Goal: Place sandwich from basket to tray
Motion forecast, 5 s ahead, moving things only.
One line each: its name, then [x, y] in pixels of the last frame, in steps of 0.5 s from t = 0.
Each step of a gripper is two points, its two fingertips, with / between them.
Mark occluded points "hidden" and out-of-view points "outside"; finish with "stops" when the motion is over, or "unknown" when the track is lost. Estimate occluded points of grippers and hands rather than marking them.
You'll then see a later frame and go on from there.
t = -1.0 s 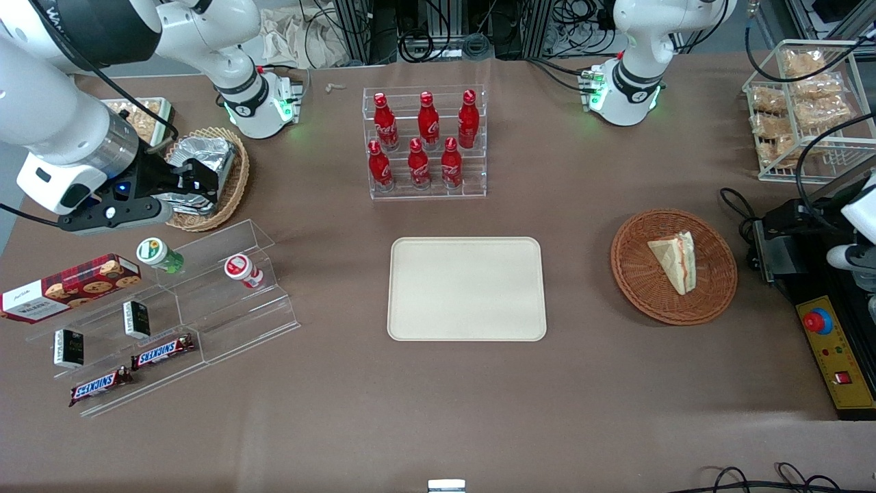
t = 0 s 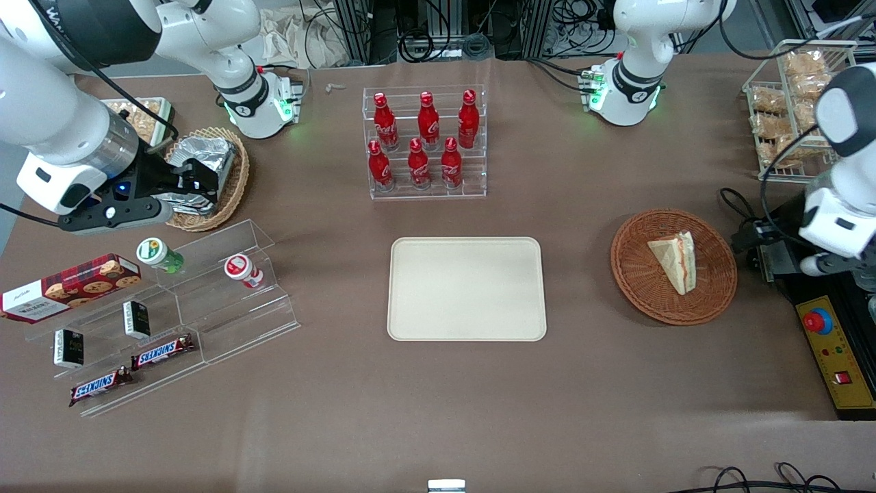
triangular sandwich: [675, 260] [675, 260] [675, 260] [680, 260] [689, 259] [700, 252] [656, 255] [557, 276] [527, 287] [520, 293] [519, 294]
gripper: [734, 249]/[778, 239] [698, 241]/[735, 226] [673, 248]/[705, 232] [659, 255]/[689, 241] [674, 260]/[686, 254] [716, 239]/[725, 235] [635, 234]/[645, 232] [537, 263]/[546, 262] [523, 278]/[531, 278] [516, 284]/[537, 283] [513, 291]/[551, 288]

